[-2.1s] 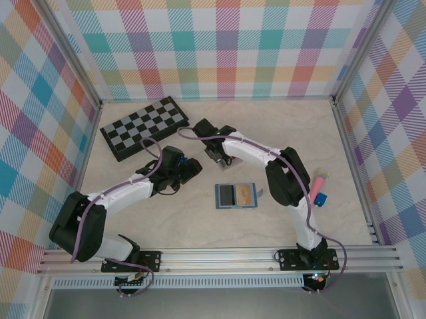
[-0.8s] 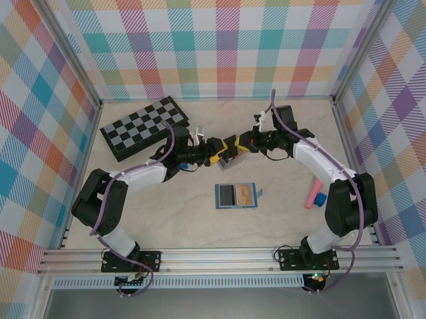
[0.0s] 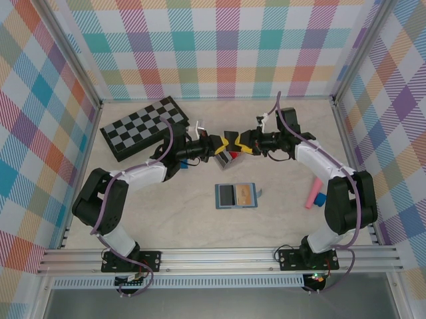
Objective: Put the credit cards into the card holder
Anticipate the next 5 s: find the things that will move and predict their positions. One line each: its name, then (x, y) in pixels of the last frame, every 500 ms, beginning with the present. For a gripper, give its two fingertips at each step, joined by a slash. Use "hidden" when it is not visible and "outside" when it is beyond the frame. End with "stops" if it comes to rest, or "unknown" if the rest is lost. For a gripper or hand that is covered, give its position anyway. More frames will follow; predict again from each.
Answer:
black credit card: (232, 141) (239, 149) (254, 182) (255, 192) (254, 195) (253, 193) (249, 190) (244, 187) (245, 188) (248, 190) (251, 192)
robot's left gripper: (227, 143)/(227, 143) (219, 159)/(225, 150) (209, 184)/(221, 178) (207, 190)/(220, 185) (210, 193)/(221, 189) (215, 195)/(222, 192) (215, 195)/(221, 193) (215, 194)/(222, 192) (211, 191)/(221, 188) (205, 190)/(218, 186) (210, 192)/(221, 188)
robot's right gripper: (236, 143)/(238, 146) (242, 149)/(242, 149) (257, 176)/(257, 176) (255, 186)/(256, 186) (255, 189)/(256, 189) (256, 192)/(257, 192) (252, 191)/(253, 191) (244, 187)/(245, 187) (245, 187)/(247, 187) (251, 180)/(252, 180) (253, 191)/(260, 193)

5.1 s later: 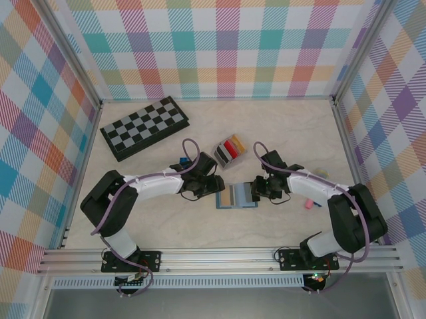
black credit card: (252, 192) (249, 191) (246, 190) (245, 188) (244, 188) (244, 188) (244, 188) (246, 188) (247, 188) (246, 188) (241, 191)
robot's right gripper: (254, 192)/(261, 193) (251, 189)/(257, 191) (249, 188)/(254, 190) (251, 187)/(252, 187) (250, 185)/(250, 185) (247, 186)/(250, 187) (252, 186)/(252, 186) (253, 182)/(253, 183) (248, 186)/(250, 186) (254, 183)/(254, 183) (243, 185)/(243, 185)

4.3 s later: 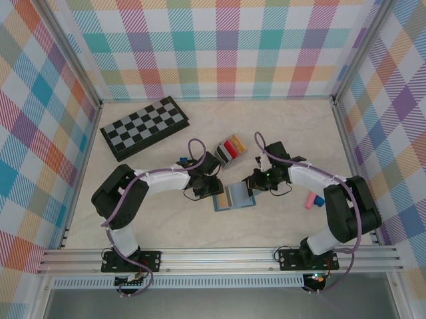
black credit card: (248, 187) (243, 190) (237, 192) (234, 194) (233, 195) (232, 195) (232, 196) (228, 197) stops
robot's right gripper: (249, 187)/(250, 187) (252, 174)/(252, 174) (239, 191)/(239, 191) (236, 193)/(236, 193) (235, 195)/(235, 195) (234, 195)/(234, 195) (234, 196)/(234, 196) (230, 196)/(231, 196) (234, 196)/(236, 197) (226, 196)/(228, 196) (232, 195)/(236, 196)

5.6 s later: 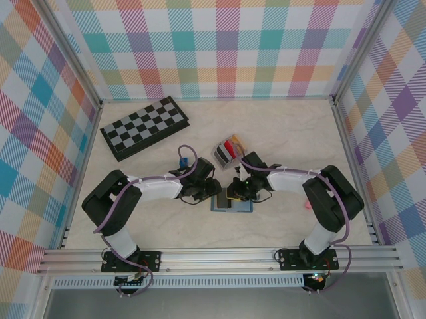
black credit card: (224, 198) (222, 198) (228, 198) (234, 199) stops
blue card holder wallet: (232, 199) (231, 199) (238, 199) (244, 199) stops
robot's left gripper: (212, 195)/(219, 191) (212, 195)/(218, 191) (211, 195)/(217, 192) (206, 184)/(214, 180) (213, 160)/(222, 154) stops
robot's right gripper: (227, 197)/(230, 198) (225, 196)/(229, 198) (234, 196)/(244, 198) (236, 143)/(260, 142) (242, 141)/(255, 140) (240, 142)/(252, 141) (241, 142)/(253, 140) (237, 144)/(249, 141) (239, 144)/(249, 141) (240, 143)/(248, 140) (240, 142)/(245, 140)

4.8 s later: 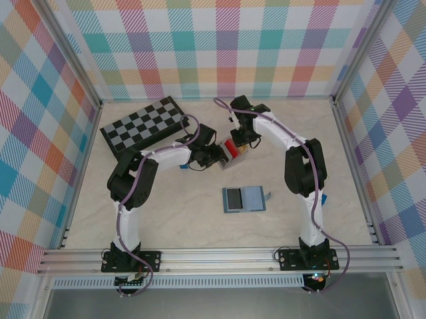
gold credit card: (239, 144) (238, 141) (239, 135) (242, 143) (241, 151) (240, 150) (236, 163) (237, 187) (240, 197) (242, 197) (245, 198)
robot's left gripper: (215, 161)/(221, 157) (215, 161)/(221, 157) (215, 161)/(222, 157) (214, 157)/(224, 149) (232, 155)/(237, 146) (235, 153)/(237, 148) (235, 159)/(235, 159) (238, 191)/(238, 191) (238, 197)/(238, 197) (241, 198)/(241, 198) (244, 199)/(245, 198)
robot's right gripper: (240, 143)/(246, 140) (242, 139)/(246, 137) (240, 135)/(241, 134) (250, 145)/(251, 145) (244, 151)/(245, 152) (244, 150)/(245, 152) (248, 156)/(252, 160) (253, 191)/(258, 193) (258, 195)/(263, 197) stops

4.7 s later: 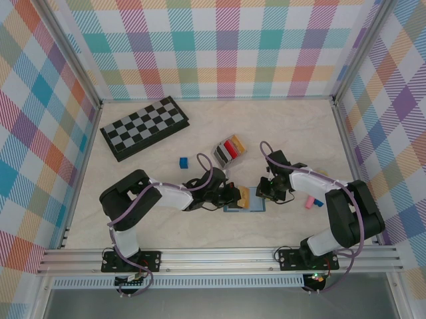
gold credit card: (243, 197) (246, 198) (248, 198) (251, 198) (252, 198) (251, 199) (251, 199) (251, 199) (253, 199) (255, 199) hidden
robot's left gripper: (241, 198)/(241, 198) (244, 199)/(248, 198) (242, 200)/(249, 199) (243, 201)/(254, 200) (244, 201)/(255, 201) (244, 201)/(256, 201) (233, 195)/(248, 196) (219, 194)/(234, 190) (225, 196)/(237, 193) (233, 193)/(238, 192) (241, 187)/(241, 187)
robot's right gripper: (258, 196)/(263, 197) (258, 195)/(263, 197) (259, 195)/(264, 197) (258, 195)/(264, 197) (260, 196)/(264, 198) (260, 196)/(264, 198) (261, 190)/(267, 193) (266, 188)/(278, 193) (264, 194)/(270, 197) (263, 195)/(266, 196) (257, 194)/(259, 195)

